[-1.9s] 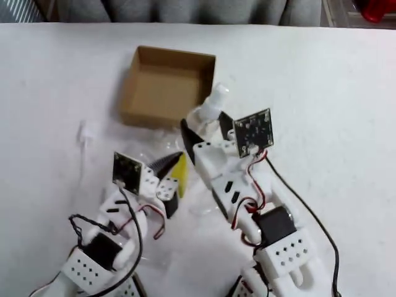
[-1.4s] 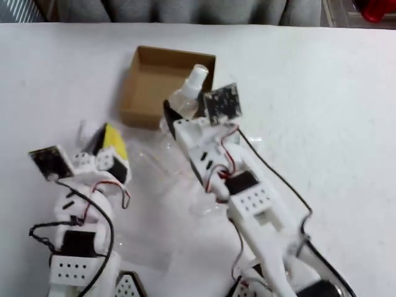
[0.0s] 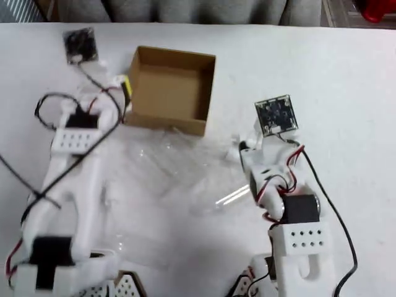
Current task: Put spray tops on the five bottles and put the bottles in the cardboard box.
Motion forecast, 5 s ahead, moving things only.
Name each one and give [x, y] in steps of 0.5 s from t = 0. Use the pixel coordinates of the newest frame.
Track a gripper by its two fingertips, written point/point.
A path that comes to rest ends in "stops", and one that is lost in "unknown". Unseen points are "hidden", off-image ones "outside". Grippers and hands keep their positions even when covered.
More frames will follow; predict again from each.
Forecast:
cardboard box: [168, 90] [168, 90] [165, 91] [179, 99] [181, 102] [180, 105] [179, 105] [185, 105] [190, 104] stops
clear bottle with spray top: [260, 137] [260, 137] [260, 137] [260, 137] [261, 136] [264, 131] [251, 125] [247, 125] [247, 126] [248, 122] [250, 121]
left gripper: [111, 79]/[126, 77] [116, 88]/[137, 85] [122, 99]/[134, 99] [133, 111]/[143, 112] [133, 118]/[143, 119] [130, 125]/[159, 128] [124, 122]/[163, 121] [132, 116]/[172, 115] [141, 110]/[180, 109] [137, 102]/[175, 100] [129, 95]/[152, 93]
right gripper: [243, 142]/[272, 137] [243, 142]/[272, 137] [243, 142]/[272, 137] [243, 142]/[272, 137] [244, 141]/[274, 136] [246, 135]/[279, 130] [234, 127]/[268, 122] [230, 127]/[264, 121] [230, 127]/[264, 121] [230, 124]/[264, 114] [233, 121]/[266, 111]

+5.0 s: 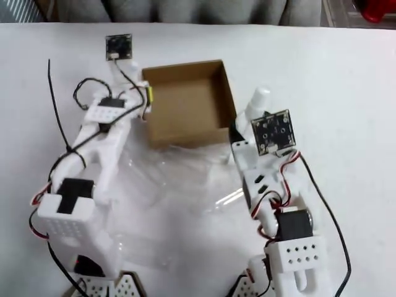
cardboard box: [190, 104] [190, 104] [194, 104] [198, 104] stops
clear bottle with spray top: [250, 121] [251, 121] [250, 123] [250, 123] [251, 119] [246, 105] [223, 91] [203, 75] [206, 72] [230, 82] [270, 97]
left gripper: [129, 95]/[152, 93] [140, 96]/[160, 98] [147, 97]/[163, 101] [152, 96]/[166, 100] [146, 91]/[181, 95] [127, 94]/[168, 95] [98, 119]/[135, 113] [91, 122]/[125, 110] [93, 119]/[127, 106] [97, 115]/[133, 105] [95, 115]/[131, 104]
right gripper: [233, 121]/[266, 111] [233, 120]/[267, 113] [233, 122]/[267, 114] [233, 122]/[267, 114] [233, 118]/[267, 110] [226, 102]/[265, 96] [204, 86]/[241, 81] [188, 69]/[223, 69] [191, 67]/[225, 65] [212, 84]/[246, 78] [251, 101]/[284, 98]

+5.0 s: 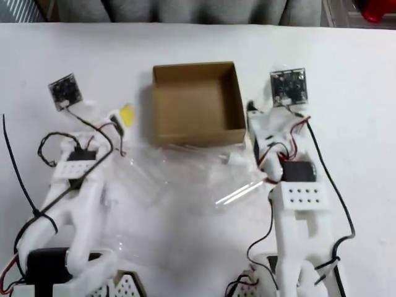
clear bottle with spray top: [270, 97] [280, 108] [280, 113] [277, 120] [273, 125] [269, 129] [256, 129] [257, 130] [250, 127] [227, 110] [203, 85]
left gripper: [95, 115]/[131, 104] [113, 117]/[150, 110] [126, 116]/[163, 111] [121, 113]/[158, 107] [119, 112]/[156, 104] [119, 111]/[156, 103] [103, 111]/[140, 102] [104, 115]/[141, 107] [102, 120]/[140, 113] [101, 125]/[138, 118] [94, 124]/[129, 114]
right gripper: [251, 101]/[284, 98] [260, 108]/[296, 108] [260, 115]/[295, 113] [259, 123]/[292, 121] [255, 129]/[288, 126] [251, 133]/[284, 129] [237, 135]/[271, 128] [238, 136]/[273, 130] [230, 132]/[266, 124] [208, 109]/[246, 103] [185, 82]/[222, 78]

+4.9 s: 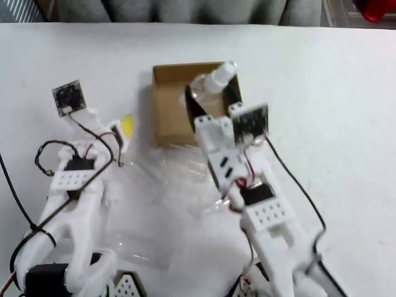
clear bottle with spray top: [207, 88] [189, 70] [181, 57] [179, 59] [179, 64] [178, 64] [178, 65] [178, 66] [174, 69] [170, 72] [172, 73]
left gripper: [96, 124]/[132, 114] [87, 124]/[119, 110] [86, 122]/[118, 107] stops
right gripper: [188, 86]/[226, 81] [173, 67]/[206, 65] [166, 59]/[198, 55] [164, 62]/[195, 58] [164, 68]/[195, 62] [164, 69]/[194, 63] [163, 69]/[194, 63] [164, 70]/[194, 64] [159, 77]/[191, 66] [154, 81]/[189, 64] [157, 79]/[194, 61]

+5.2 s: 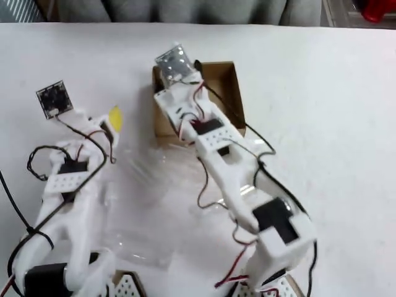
left gripper: [85, 121]/[118, 106] [87, 123]/[119, 110] [88, 123]/[119, 110] [88, 124]/[120, 111] [90, 128]/[122, 117] [93, 124]/[126, 113] [93, 118]/[126, 108] stops
right gripper: [161, 80]/[197, 61] [172, 95]/[201, 79] [186, 107]/[198, 101] [200, 113]/[209, 109] [210, 105]/[220, 102] [226, 102]/[236, 99] [229, 103]/[239, 100] [233, 103]/[242, 100] [239, 106]/[246, 105] [239, 109]/[247, 108] [240, 110]/[248, 109]

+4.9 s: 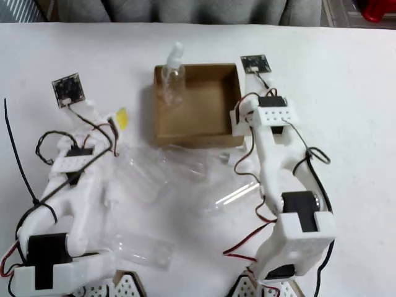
left gripper: [92, 118]/[125, 108] [92, 118]/[125, 108] [92, 118]/[125, 108] [78, 122]/[112, 111] [51, 141]/[81, 127] [50, 160]/[77, 147] [75, 160]/[106, 151] [100, 161]/[136, 155] [93, 156]/[128, 150] [64, 148]/[94, 138] [35, 140]/[60, 126]
right gripper: [240, 110]/[248, 108] [240, 112]/[248, 111] [240, 113]/[248, 111] [239, 102]/[247, 100] [225, 109]/[233, 107] [211, 129]/[219, 126] [217, 140]/[226, 137] [223, 152]/[232, 149] [214, 160]/[223, 156] [195, 165]/[203, 161] [176, 171]/[184, 166]

